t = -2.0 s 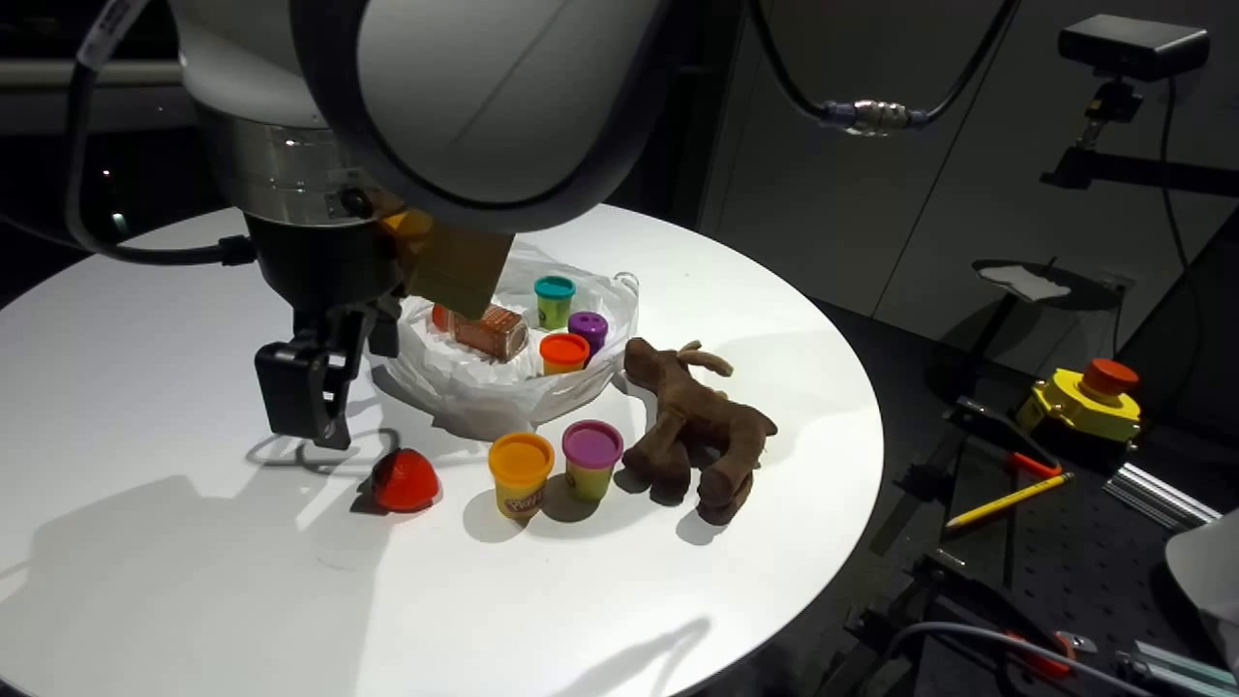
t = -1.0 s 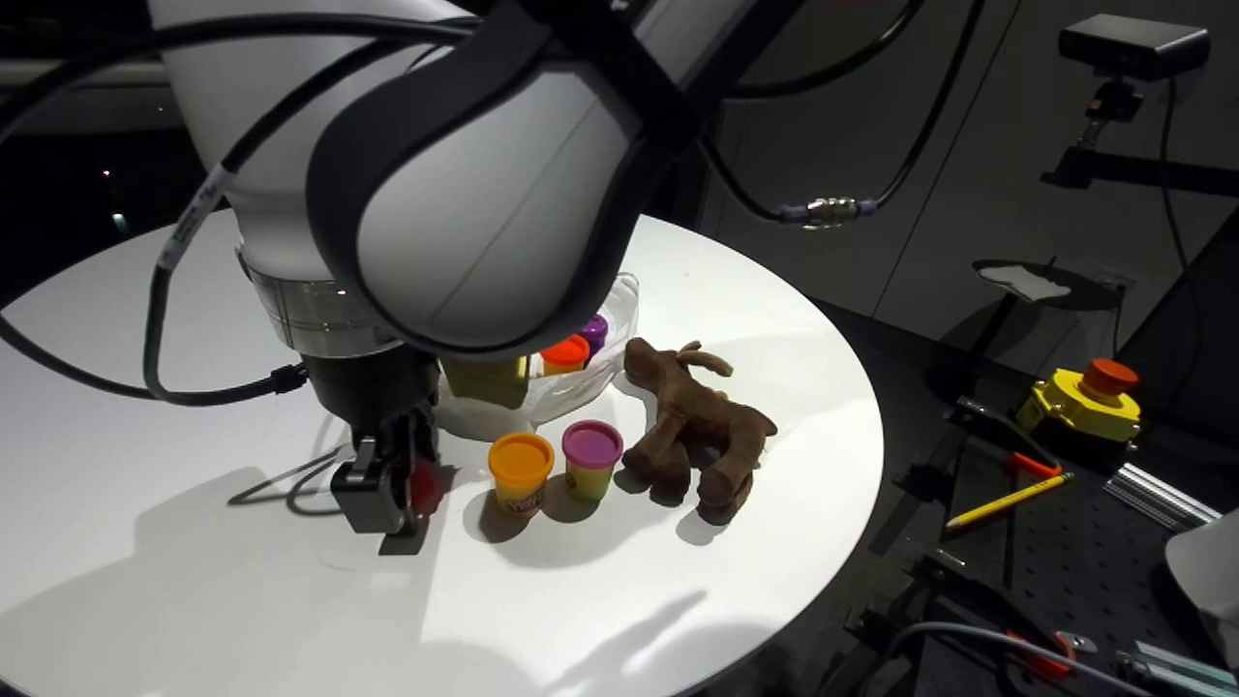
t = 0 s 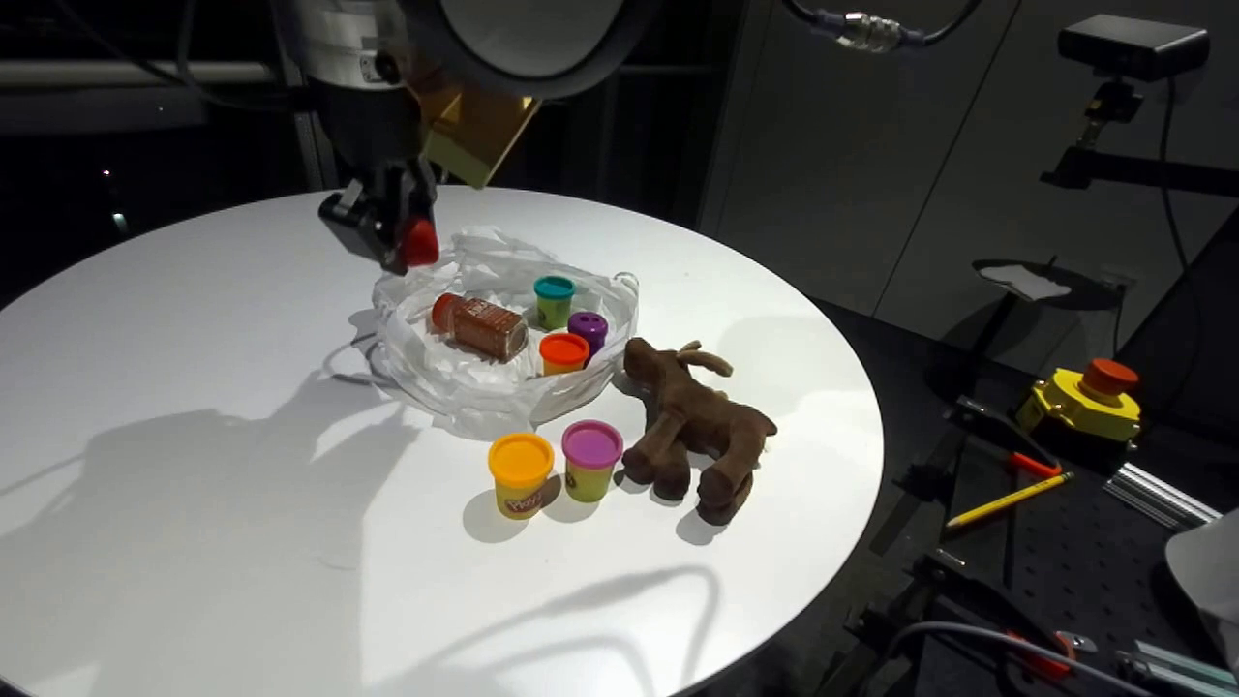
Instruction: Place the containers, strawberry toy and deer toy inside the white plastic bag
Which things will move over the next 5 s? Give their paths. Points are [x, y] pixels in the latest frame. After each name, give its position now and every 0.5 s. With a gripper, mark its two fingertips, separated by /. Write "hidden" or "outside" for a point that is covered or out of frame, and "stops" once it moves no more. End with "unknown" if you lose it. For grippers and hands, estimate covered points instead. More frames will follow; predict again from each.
red strawberry toy: [414, 242] [494, 263] [498, 301] [499, 297] [501, 293] [503, 290] hidden hidden hidden [503, 290] [503, 290]
orange-lidded dough tub: [521, 474] [521, 474] [521, 474] [521, 474] [521, 474] [521, 474] [521, 474] [521, 474] [503, 422] [492, 333] [505, 254]
brown toy carton: [482, 329] [481, 329] [477, 330] [471, 337] [464, 343] stops
gripper: [421, 229]/[396, 264] [509, 256]/[488, 286] [505, 258]/[473, 294] [474, 240]/[419, 296] [466, 234]/[405, 302] [503, 357]/[465, 437] [525, 401]/[503, 480] [530, 441]/[517, 515] [517, 428]/[507, 473] [478, 268]/[455, 307] [516, 240]/[490, 271]

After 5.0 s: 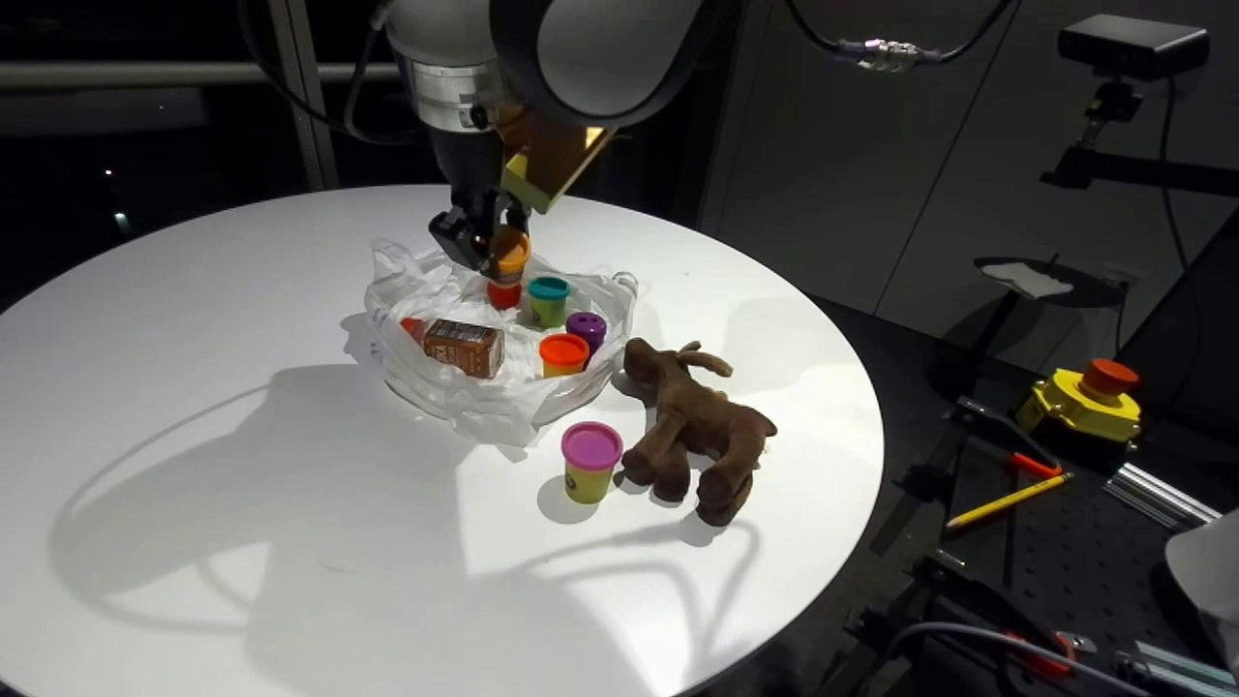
orange-lidded dough tub: [505, 254] [512, 300] [532, 335] [532, 341] [532, 343] [532, 343] [532, 343] [532, 343] hidden [532, 343] [532, 343]
pink-lidded dough tub: [591, 461] [591, 461] [591, 461] [591, 461] [591, 461] [591, 461] [593, 458] [593, 449] [542, 346] [463, 208] [460, 275]
gripper: [516, 240]/[490, 271] [524, 286]/[498, 313] [517, 272]/[473, 314] [492, 196]/[417, 246] [584, 300]/[497, 358] [641, 397]/[563, 454] [640, 439]/[570, 498] [616, 445]/[579, 476] [562, 335]/[521, 366] [485, 202]/[447, 224] [479, 276]/[449, 296]

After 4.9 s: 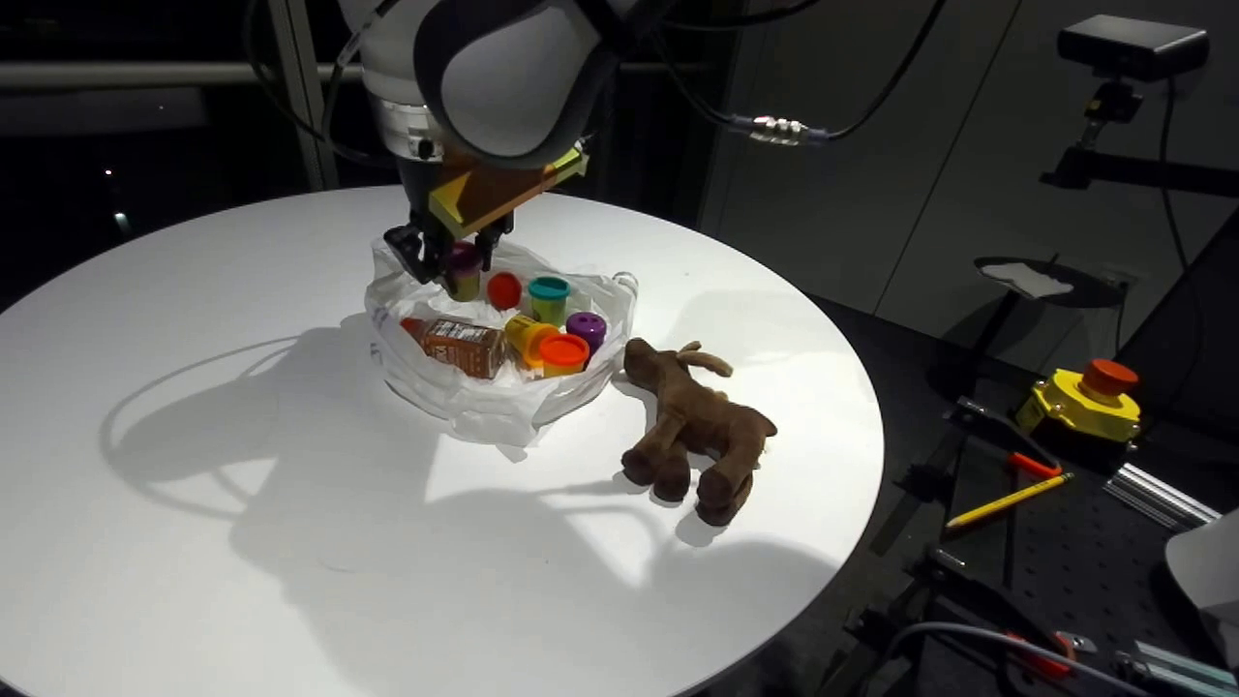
pink-lidded dough tub: [461, 271] [452, 300] stops
gripper: [481, 268]/[450, 288] [461, 264]/[409, 302] [477, 161]/[399, 203] [634, 127]/[549, 144] [709, 212]/[636, 205] [669, 291]/[604, 278] [641, 289]/[578, 273] [655, 302]/[596, 288] [631, 302]/[598, 294] [638, 227]/[601, 225] [561, 200]/[518, 214]

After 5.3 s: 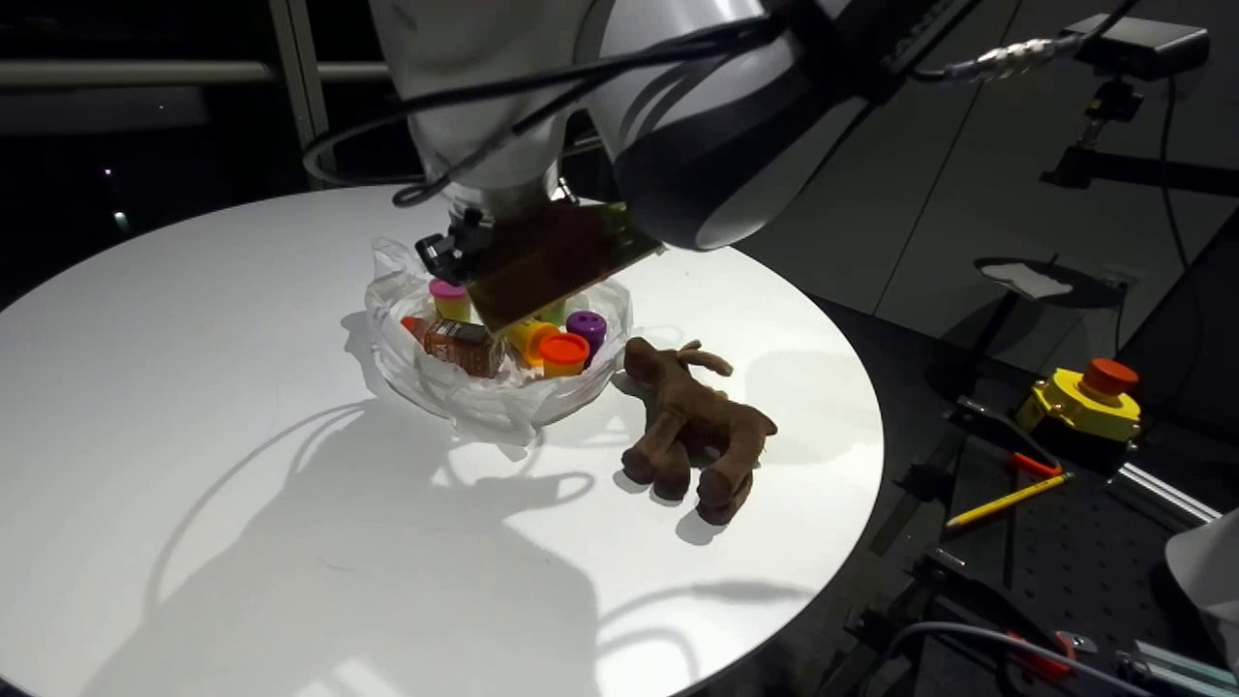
brown plush deer: [697, 430] [697, 430] [697, 430] [697, 430] [697, 430] [697, 430] [697, 430] [697, 430] [693, 405] [688, 368] [662, 336]
gripper: [522, 256]/[481, 277] [506, 258]/[469, 277] [490, 262]/[452, 280] [480, 254]/[407, 286] [458, 226]/[375, 258] [542, 224]/[459, 268] [703, 311]/[633, 355] [741, 337]/[681, 377] [718, 397]/[664, 436] [690, 412]/[664, 429] [661, 280]/[649, 288]

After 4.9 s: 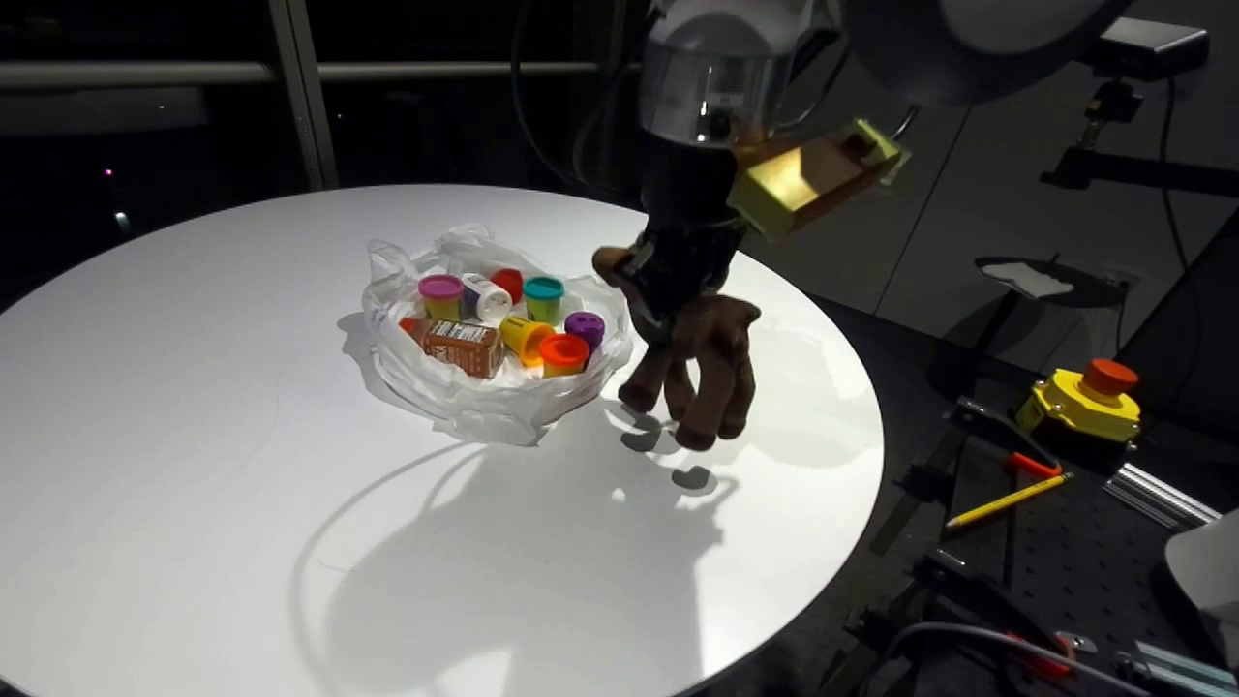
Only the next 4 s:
brown plush deer: [683, 341] [604, 324] [525, 308] [453, 293] [475, 304] [479, 313] [472, 305] stops
gripper: [674, 333]/[661, 342] [579, 158]/[565, 164] [475, 232]/[462, 236] [442, 274]/[429, 278] [471, 275]/[460, 279] [487, 291]/[455, 313] [488, 233]/[440, 283] [508, 197]/[457, 256] [597, 86]/[531, 146]

